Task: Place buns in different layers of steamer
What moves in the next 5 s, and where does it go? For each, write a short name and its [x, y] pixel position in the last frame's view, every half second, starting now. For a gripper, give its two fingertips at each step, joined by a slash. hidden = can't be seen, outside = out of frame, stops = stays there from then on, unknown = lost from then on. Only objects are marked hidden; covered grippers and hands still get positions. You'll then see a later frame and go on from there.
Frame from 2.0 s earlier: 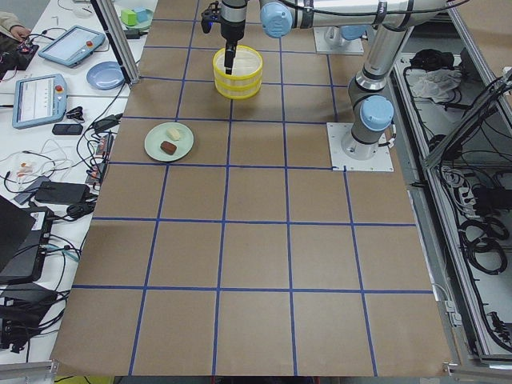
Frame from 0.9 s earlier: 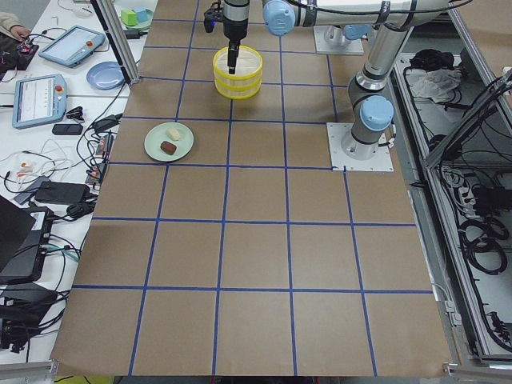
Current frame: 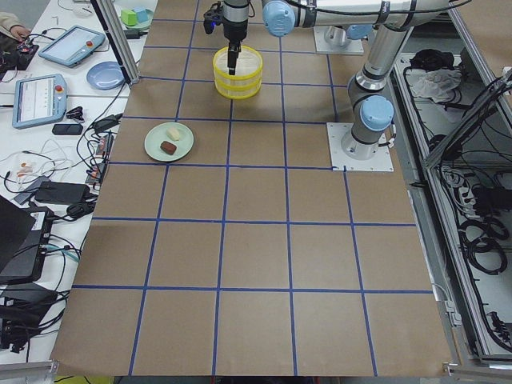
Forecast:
yellow steamer layer: [238, 67] [236, 63] [233, 52] [235, 27] [236, 17] stops
pale cream bun: [174, 134] [174, 134] [174, 134] [174, 134] [174, 134] [174, 134] [174, 134] [172, 132] [170, 127] [175, 101] [190, 77]
robot's left gripper: [231, 76]/[234, 61] [220, 87]/[223, 72] [191, 107]/[195, 92] [168, 122]/[175, 107] [158, 131]/[172, 120] [157, 132]/[173, 123] [160, 136]/[176, 127] [165, 136]/[171, 132] [166, 128]/[168, 127] [170, 101]/[171, 100] [185, 69]/[185, 68]
robot's right gripper: [239, 53]/[241, 44] [239, 49]/[239, 48] [234, 31]/[234, 30] [236, 5]/[236, 4] [237, 1]/outside stops

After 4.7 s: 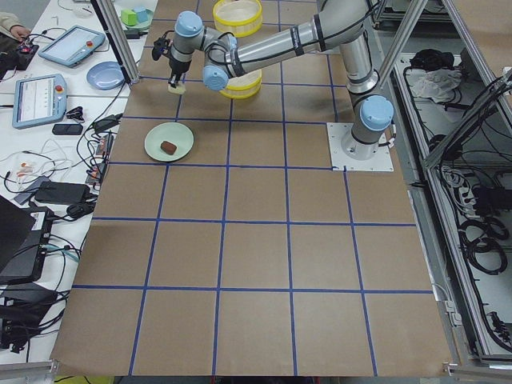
yellow steamer layer: [238, 16] [238, 16] [238, 16] [238, 16] [238, 16] [238, 19] [237, 35] [237, 51] [236, 59] [236, 63] [236, 64]
pale cream bun: [177, 89] [197, 70] [212, 65] [222, 69] [230, 72] [232, 73] hidden hidden hidden hidden hidden
robot's left gripper: [174, 88]/[174, 87] [193, 63]/[193, 62] [217, 67]/[217, 66] [230, 72]/[229, 68] [232, 76]/[229, 63] [212, 84]/[210, 68] [187, 107]/[194, 91] [172, 133]/[184, 120] [165, 148]/[179, 136] [161, 154]/[176, 141] [164, 154]/[173, 146]
robot's right gripper: [238, 1]/[238, 0] [238, 1]/outside [238, 1]/outside [238, 1]/outside [238, 1]/outside [238, 3]/[238, 2] [238, 24]/[238, 23] [242, 35]/[242, 34] [242, 42]/[242, 41] [241, 47]/[241, 46] [241, 48]/[241, 47]

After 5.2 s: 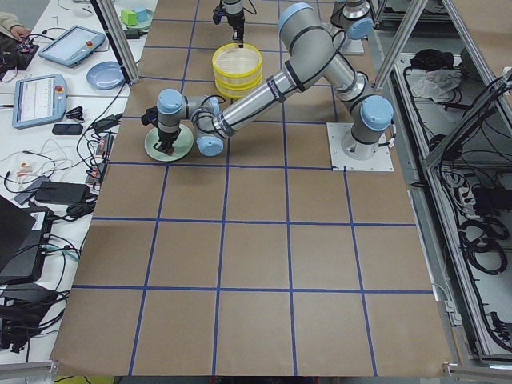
brown bun: [166, 148] [165, 140] [163, 132] [167, 113] [177, 87] [217, 56] [229, 57] [238, 62] [243, 65] stops
robot's left gripper: [165, 152]/[170, 147] [163, 144]/[165, 142] [164, 134]/[165, 132] [173, 101]/[173, 99] [198, 68]/[198, 66] [226, 54]/[225, 53] [236, 55]/[234, 49] [239, 59]/[235, 43] [235, 59]/[231, 43] [220, 71]/[220, 55] [228, 67]/[228, 50]
robot's right gripper: [242, 48]/[242, 47] [242, 49]/[242, 48] [240, 50]/[242, 42] [227, 35]/[232, 24] [221, 15]/[227, 5] [231, 1]/outside [236, 1]/outside outside outside stops

